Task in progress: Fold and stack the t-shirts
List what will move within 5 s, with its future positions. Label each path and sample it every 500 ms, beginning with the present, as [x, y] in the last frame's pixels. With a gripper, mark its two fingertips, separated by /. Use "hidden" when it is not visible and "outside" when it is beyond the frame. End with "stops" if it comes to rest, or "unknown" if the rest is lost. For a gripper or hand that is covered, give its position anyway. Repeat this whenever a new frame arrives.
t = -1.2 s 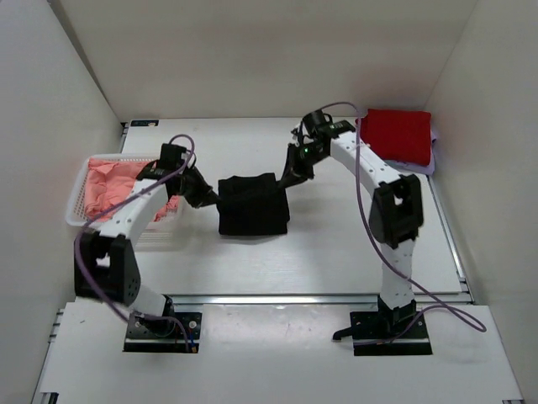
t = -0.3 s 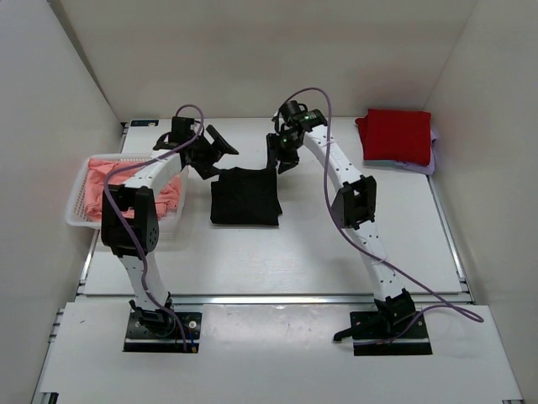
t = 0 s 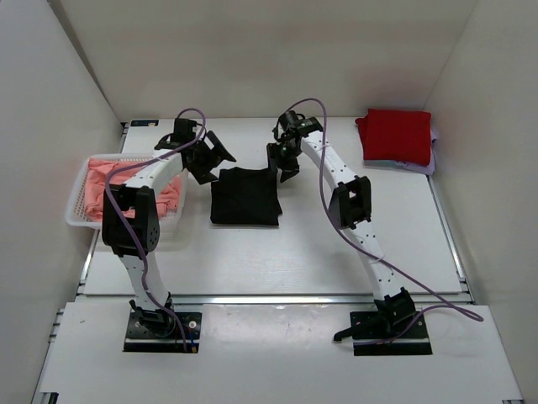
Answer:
black t-shirt: [245, 197] [254, 196] [275, 197] [287, 208] [297, 210] stops
robot's left gripper: [217, 177]/[234, 160] [217, 184]/[234, 167] [230, 179]/[248, 165] [233, 185]/[252, 172] [255, 205]/[275, 195] [261, 221]/[281, 211] [247, 203]/[263, 189] [254, 191]/[269, 176] [269, 191]/[277, 180] [267, 199]/[275, 187] [272, 194]/[272, 194]
robot's right gripper: [269, 182]/[280, 182] [277, 188]/[278, 188] [303, 184]/[305, 185] [315, 209]/[317, 209] [328, 207]/[330, 207] [321, 201]/[325, 201] [319, 200]/[328, 201] [320, 201]/[328, 202] [320, 200]/[323, 200] stops

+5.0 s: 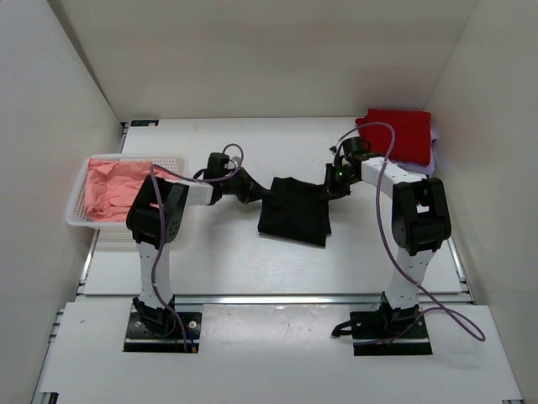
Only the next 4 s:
black t-shirt: [295, 211] [302, 188] [303, 183] [303, 182] [303, 176] [351, 151] [406, 135] stops
robot's left gripper: [272, 194]/[272, 194] [279, 157]/[283, 150] [266, 179]/[278, 161] [258, 182]/[270, 164] [254, 190]/[266, 172] [256, 205]/[269, 187] [250, 214]/[264, 197] [247, 220]/[262, 203] [236, 217]/[254, 201]
robot's right gripper: [320, 199]/[322, 199] [334, 180]/[335, 181] [329, 169]/[349, 175] [311, 181]/[336, 189] [324, 176]/[326, 177] [365, 127]/[369, 127] [431, 119]/[435, 119] [413, 111]/[421, 112] [417, 100]/[442, 103]

